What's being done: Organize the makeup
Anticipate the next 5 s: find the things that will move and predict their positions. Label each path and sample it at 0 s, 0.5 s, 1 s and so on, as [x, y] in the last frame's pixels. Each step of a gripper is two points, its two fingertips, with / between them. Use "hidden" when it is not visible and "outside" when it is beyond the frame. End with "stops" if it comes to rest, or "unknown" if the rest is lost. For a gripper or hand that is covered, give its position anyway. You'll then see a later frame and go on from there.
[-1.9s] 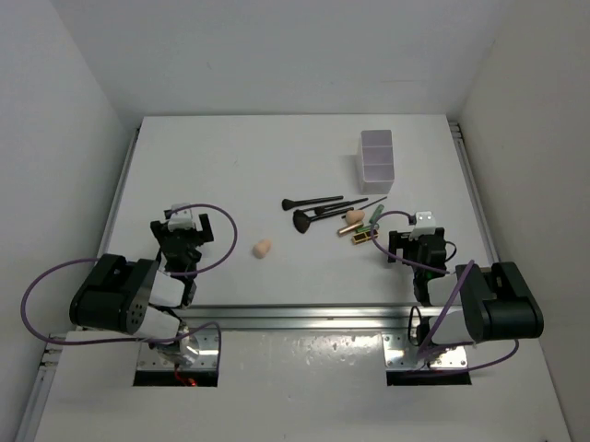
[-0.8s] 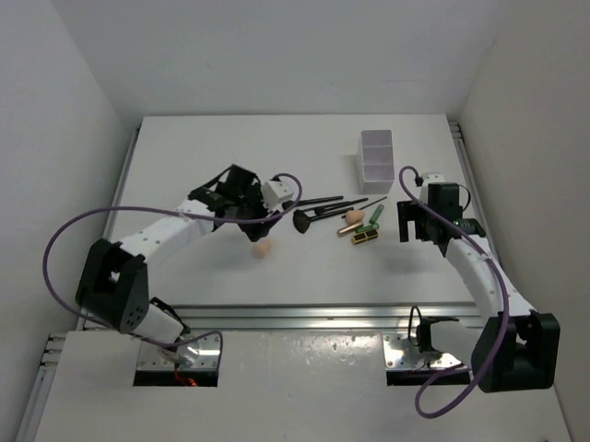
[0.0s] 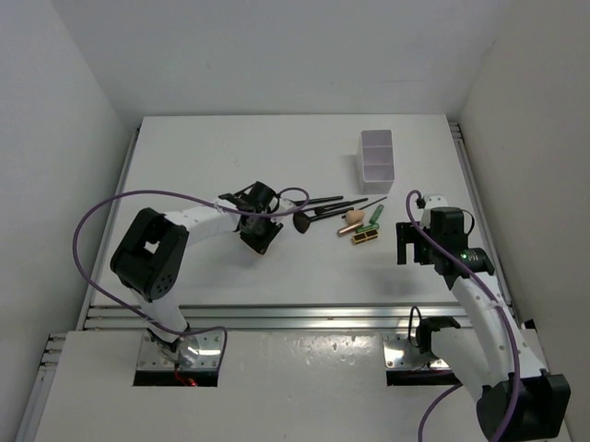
peach gourd-shaped makeup sponge: hidden [308, 142] [359, 140] [380, 135] [376, 147] hidden [372, 154] stops
robot's left gripper: [259, 248]/[264, 252] [277, 204]/[277, 204] [368, 132]/[368, 132] [380, 139]/[380, 139] [375, 157]/[376, 158] [366, 150]/[382, 163] [339, 101]/[356, 114] [257, 153]/[269, 159] [228, 173]/[241, 177] stops
robot's right gripper: [400, 252]/[435, 249] [394, 243]/[427, 241] [392, 231]/[424, 231] [395, 240]/[427, 239] [397, 247]/[429, 244] [401, 241]/[434, 236] [401, 223]/[422, 221] [380, 155]/[382, 155] [372, 160]/[373, 160] stops

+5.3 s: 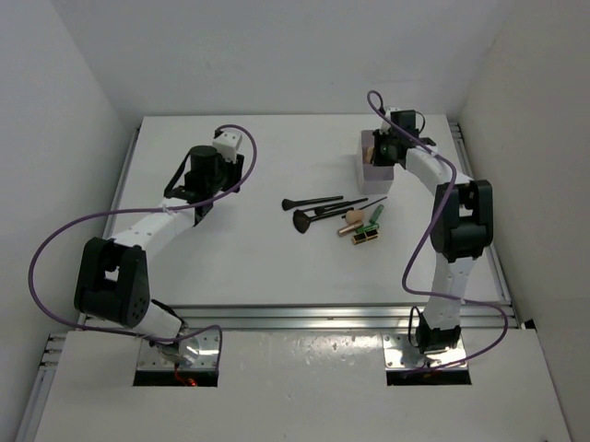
peach egg-shaped makeup sponge: [355, 216] [355, 216] [355, 216] [355, 216] [355, 216] [355, 216] [355, 216] [355, 216] [354, 216] [353, 216] [350, 205]
robot's left gripper: [226, 170]/[240, 174] [226, 170]/[243, 176] [226, 175]/[244, 181] [225, 175]/[243, 181] [225, 174]/[243, 181] [224, 176]/[243, 183] [226, 179]/[245, 186] stops
robot's right gripper: [373, 161]/[374, 161] [370, 164]/[379, 163] [374, 150]/[376, 150] [373, 162]/[375, 162] [373, 156]/[379, 155] [359, 169]/[381, 165] [344, 218]/[369, 210] [345, 221]/[366, 215] [348, 220]/[366, 215] [353, 216]/[359, 214] [352, 212]/[356, 211]

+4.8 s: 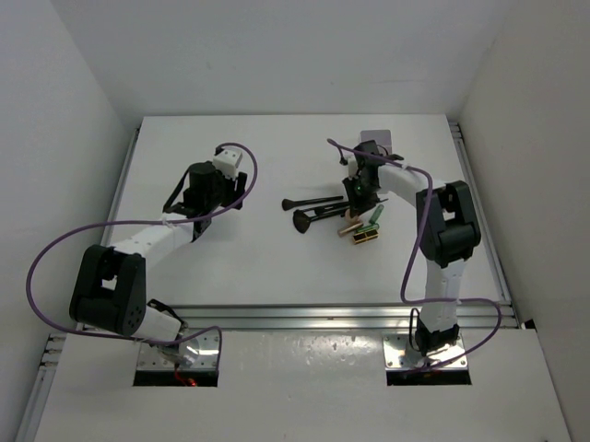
peach egg-shaped makeup sponge: [352, 215] [348, 190] [366, 166] hidden hidden [381, 164] [381, 164] [381, 164] [381, 164] [381, 164] hidden
green tube: [376, 214] [376, 214] [376, 214] [376, 214] [376, 214] [376, 214] [377, 214] [382, 218] [388, 222] hidden [378, 161]
robot's left gripper: [225, 183]/[244, 190] [225, 183]/[243, 190] [224, 185]/[242, 192] [224, 186]/[242, 194] [223, 187]/[242, 194] [227, 191]/[245, 200] [226, 196]/[245, 204] stops
robot's right gripper: [353, 215]/[357, 214] [350, 188]/[353, 187] [376, 151]/[380, 150] [370, 162]/[385, 161] [370, 158]/[392, 157] [378, 204]/[392, 207] [372, 212]/[384, 216] [381, 215]/[385, 216] [391, 218]/[396, 220] [379, 167]/[384, 166] [374, 165]/[379, 164]

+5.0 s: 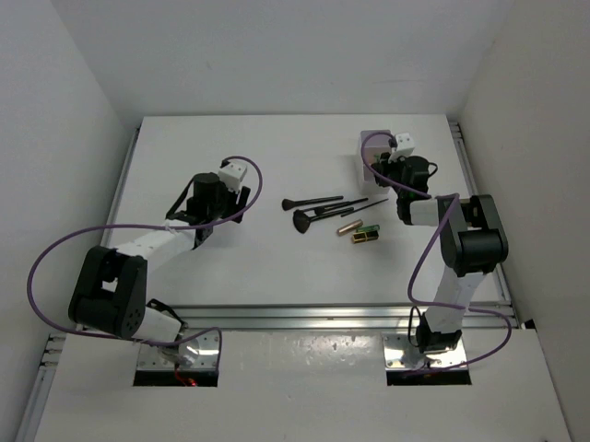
rose-gold lipstick tube: [349, 228] [349, 228] [349, 228] [349, 228] [350, 228] [350, 228] hidden hidden hidden [373, 161] [372, 166]
robot's right gripper: [375, 165]/[379, 164] [370, 170]/[382, 167] [350, 198]/[363, 181] [337, 243]/[341, 224] [343, 237]/[346, 220] [342, 228]/[343, 221] [336, 218]/[337, 213] [358, 148]/[364, 146] [373, 161]/[378, 160] [373, 162]/[379, 161] [366, 174]/[379, 172]

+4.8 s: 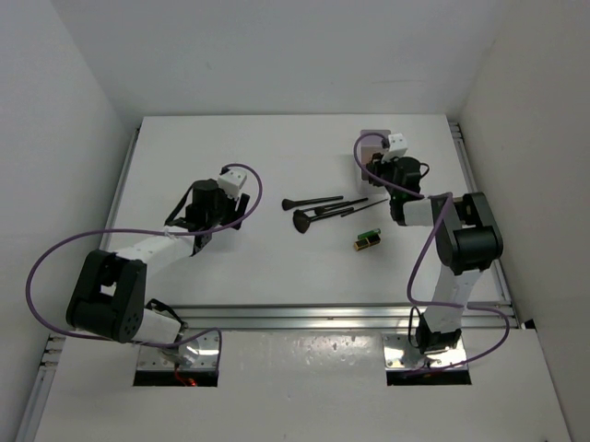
black and gold lipstick: [367, 242] [367, 242] [367, 242] [367, 243] [373, 250] [376, 255] hidden [378, 147] hidden hidden hidden
robot's left gripper: [224, 202]/[243, 212] [224, 202]/[243, 212] [225, 202]/[244, 212] [223, 212]/[242, 222] [222, 212]/[242, 221] [222, 212]/[241, 221] [222, 212]/[241, 221] [220, 214]/[239, 223] [220, 208]/[240, 218] stops
robot's right gripper: [369, 164]/[377, 163] [366, 172]/[390, 167] [374, 222]/[396, 235] [367, 232]/[382, 249] [365, 243]/[373, 254] [383, 258]/[388, 263] [381, 188]/[387, 188] [372, 151]/[378, 150] [372, 171]/[378, 169] [374, 166]/[380, 164] [371, 167]/[392, 162]

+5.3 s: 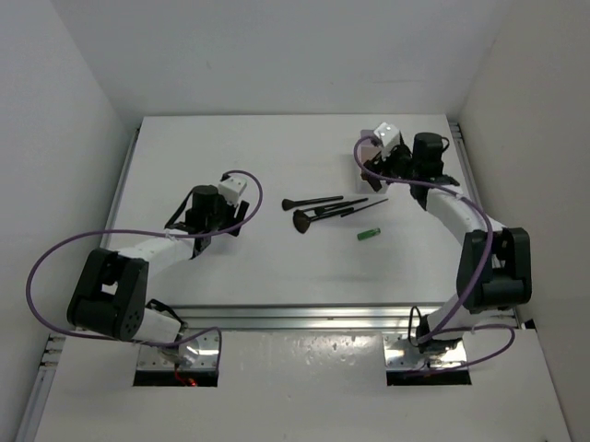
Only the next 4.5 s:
green tube: [369, 234] [369, 234] [370, 235] [369, 232] hidden hidden [373, 167] hidden hidden hidden
robot's left gripper: [222, 209]/[241, 219] [224, 208]/[243, 218] [224, 209]/[243, 219] [224, 210]/[243, 220] [223, 209]/[243, 219] [223, 210]/[242, 221] [223, 211]/[242, 221] [223, 211]/[242, 221] [238, 192]/[251, 203] [231, 198]/[237, 200]
robot's right gripper: [362, 174]/[380, 154] [369, 242]/[367, 218] [366, 245]/[363, 229] [364, 236]/[364, 233] [365, 164]/[369, 162] [373, 148]/[377, 147] [372, 159]/[376, 158] [369, 165]/[381, 162] [364, 159]/[386, 150] [318, 208]/[321, 190]

